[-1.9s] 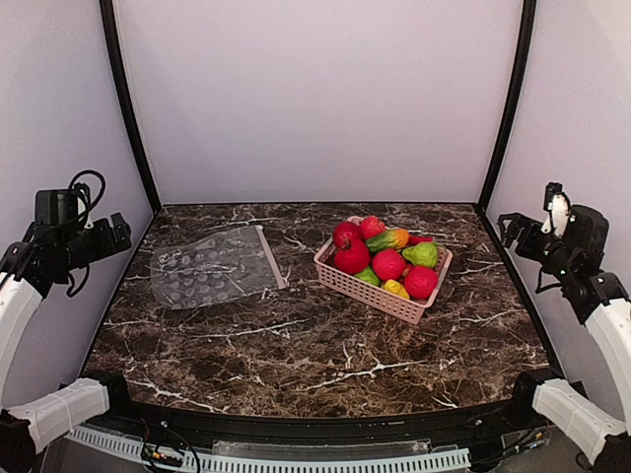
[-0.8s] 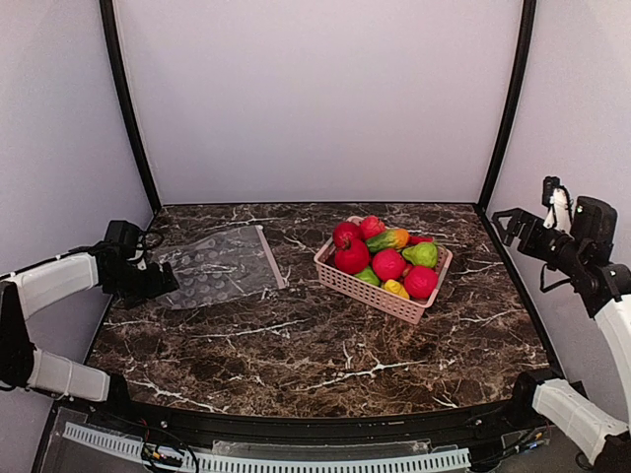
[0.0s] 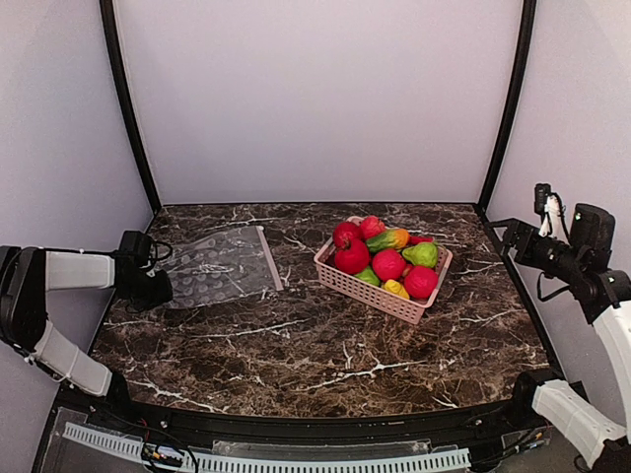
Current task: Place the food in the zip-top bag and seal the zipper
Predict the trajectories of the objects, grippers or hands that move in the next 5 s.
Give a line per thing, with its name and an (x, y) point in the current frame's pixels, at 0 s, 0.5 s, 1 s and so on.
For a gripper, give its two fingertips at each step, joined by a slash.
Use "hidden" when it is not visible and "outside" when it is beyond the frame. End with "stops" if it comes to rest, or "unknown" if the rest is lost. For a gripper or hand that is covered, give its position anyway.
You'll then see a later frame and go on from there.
clear dotted zip-top bag: (217, 269) (215, 256) (216, 252) (221, 233) (218, 245) (218, 246) (220, 251) (257, 264) (264, 291) (262, 306) (266, 313)
robot's left gripper: (162, 300)/(171, 296) (166, 268)/(166, 268) (167, 212)/(167, 212) (164, 185)/(164, 185) (178, 190)/(178, 190) (179, 191)/(179, 191) (179, 201)/(180, 199) (177, 237)/(198, 225) (163, 229)/(195, 230) (238, 237)/(260, 255) (283, 253)/(302, 277)
robot's right gripper: (485, 226)/(511, 235) (475, 221)/(494, 233) (435, 219)/(445, 232) (370, 263)/(384, 257) (284, 303)/(309, 279) (253, 313)/(277, 292) (266, 300)/(267, 300) (299, 262)/(300, 262) (309, 263)/(309, 263) (305, 266)/(306, 265) (311, 270)/(311, 270)

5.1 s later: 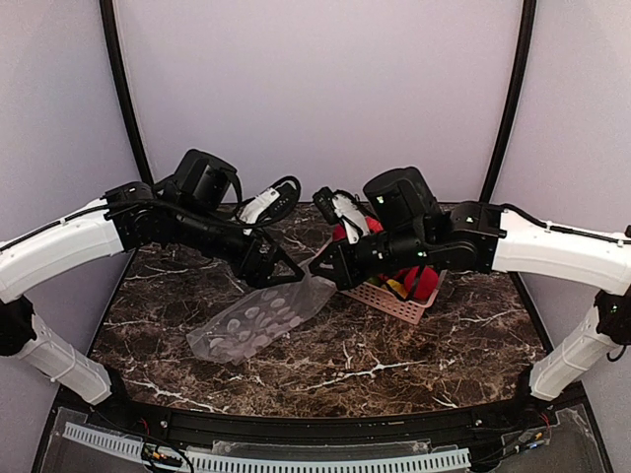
clear dotted zip-top bag: (266, 313) (266, 314) (282, 290) (285, 266) (285, 264) (304, 260) (324, 256) (307, 303) (298, 308) (296, 303) (292, 295)
robot's left gripper: (284, 257)/(302, 277) (297, 272)/(297, 273) (289, 237)/(290, 238) (271, 205)/(271, 205) (267, 203)/(267, 203) (262, 211)/(261, 215) (207, 177)/(233, 188) (298, 203)/(326, 219) (312, 229)/(332, 240) (324, 245)/(326, 246) (300, 237)/(300, 237)
robot's right gripper: (311, 268)/(311, 268) (307, 266)/(322, 260) (370, 232)/(396, 232) (378, 256)/(383, 256) (378, 243)/(374, 240) (383, 236)/(383, 235) (393, 240)/(393, 240) (359, 277)/(359, 277) (352, 278)/(353, 277) (352, 273)/(353, 271) (378, 254)/(383, 243)

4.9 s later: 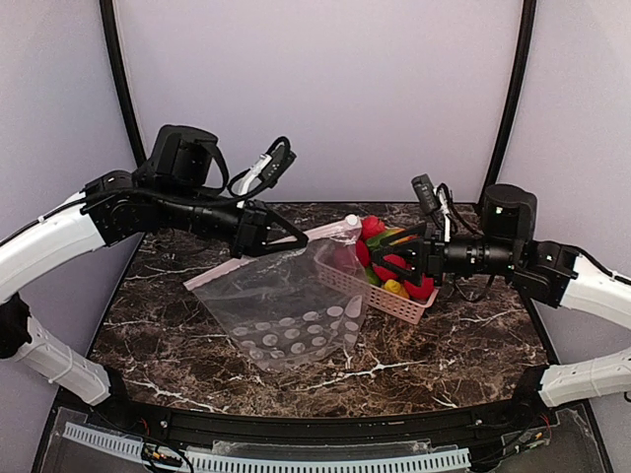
clear dotted zip-top bag: (292, 296) (292, 290) (295, 299) (297, 304) (297, 303) (307, 315) (310, 319) (311, 319) (311, 319) (314, 317) (319, 311)
robot's left gripper: (305, 241)/(306, 242) (295, 239)/(295, 240) (298, 242)/(298, 243) (300, 247)/(300, 248) (299, 248)/(299, 249) (316, 234)/(319, 247) (341, 237)/(344, 244) (347, 243)/(348, 246) (348, 244)/(348, 245) (348, 238)/(348, 239) (341, 236)/(342, 237)
robot's right gripper: (373, 257)/(380, 245) (377, 246)/(372, 237) (366, 247)/(359, 239) (362, 247)/(356, 241) (358, 241)/(357, 241) (355, 256)/(354, 256) (354, 261)/(354, 260) (354, 260)/(354, 260) (354, 259)/(354, 259) (362, 250)/(362, 249) (369, 240)/(369, 240)

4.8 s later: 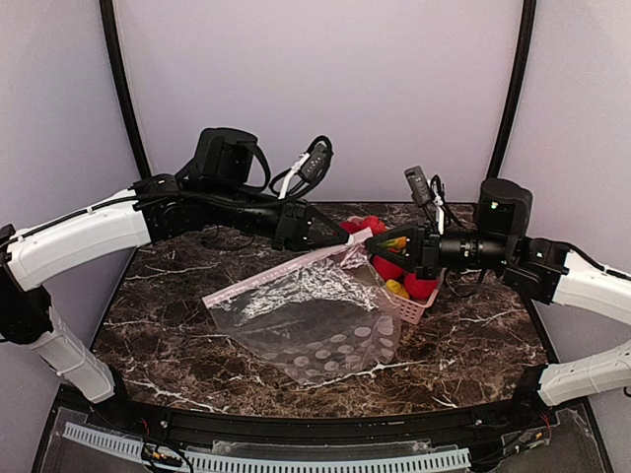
clear dotted zip-top bag: (317, 313) (321, 305) (328, 297) (336, 293) (342, 289) (348, 281) (328, 272) (315, 263) (309, 262) (322, 306) (327, 319)
robot's left gripper: (344, 236)/(346, 237) (336, 235)/(337, 237) (322, 236)/(324, 237) (304, 234)/(306, 235) (285, 238)/(287, 238) (272, 238)/(274, 239) (266, 232)/(267, 232) (232, 170)/(233, 172) (258, 263)/(260, 267) (294, 314)/(296, 318) (304, 336)/(306, 340)
robot's right gripper: (367, 243)/(367, 243) (376, 234)/(376, 234) (390, 225)/(390, 225) (398, 224)/(398, 224) (404, 218)/(404, 218) (410, 209)/(410, 209) (398, 208)/(398, 208) (343, 179)/(351, 178) (340, 220)/(362, 228) (365, 257)/(386, 271) (394, 308)/(411, 322)

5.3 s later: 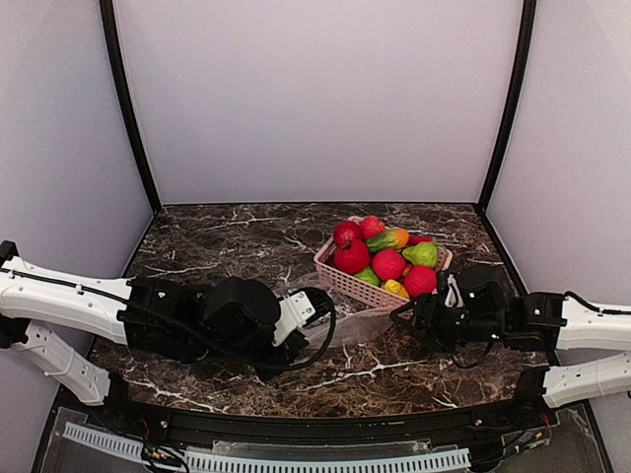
clear dotted zip-top bag: (323, 317) (321, 316) (320, 316) (319, 316) (316, 316) (314, 321) (315, 333) (315, 333) (315, 333) (314, 331) (301, 323)
robot's left gripper: (303, 339)/(305, 343) (304, 339)/(306, 343) (302, 340)/(304, 344) (302, 342)/(304, 346) (304, 345)/(306, 349) (302, 332)/(321, 363) (331, 303)/(368, 324) (336, 300)/(368, 312) (345, 305)/(366, 314) (349, 311)/(358, 315) (326, 296)/(327, 296)
robot's right gripper: (392, 314)/(409, 330) (387, 310)/(400, 325) (385, 313)/(396, 326) (381, 311)/(391, 323) (379, 311)/(384, 317) (379, 313)/(379, 314) (375, 300)/(376, 300) (373, 302)/(374, 303) (373, 301)/(373, 301) (374, 301)/(374, 302) (378, 309)/(379, 309)

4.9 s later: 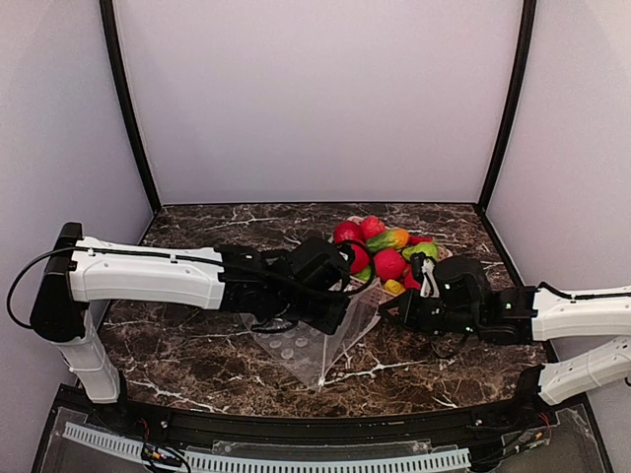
clear dotted zip-top bag: (310, 327) (276, 310) (247, 290) (238, 276) (233, 276) (233, 277) (233, 277) (237, 280) (250, 288) (255, 291) (252, 292)
large red tomato: (351, 256) (351, 256) (351, 256) (351, 256) (351, 256) (351, 256) (352, 253) (341, 242) (304, 246) (298, 260) (302, 266)
robot's left gripper: (337, 308)/(338, 308) (298, 277)/(299, 277) (260, 258)/(260, 258) (257, 253)/(258, 253) (253, 256)/(253, 257) (255, 257)/(256, 258) (255, 258)/(256, 258) (264, 259)/(264, 259) (287, 273)/(287, 273) stops
robot's right gripper: (380, 308)/(380, 309) (345, 293)/(345, 293) (330, 284)/(360, 286) (355, 247)/(391, 254) (340, 244)/(373, 249) (339, 252)/(370, 257) (342, 251)/(369, 256) (340, 222)/(362, 228) (297, 250)/(308, 248) (295, 266)/(308, 265) (297, 268)/(314, 267)

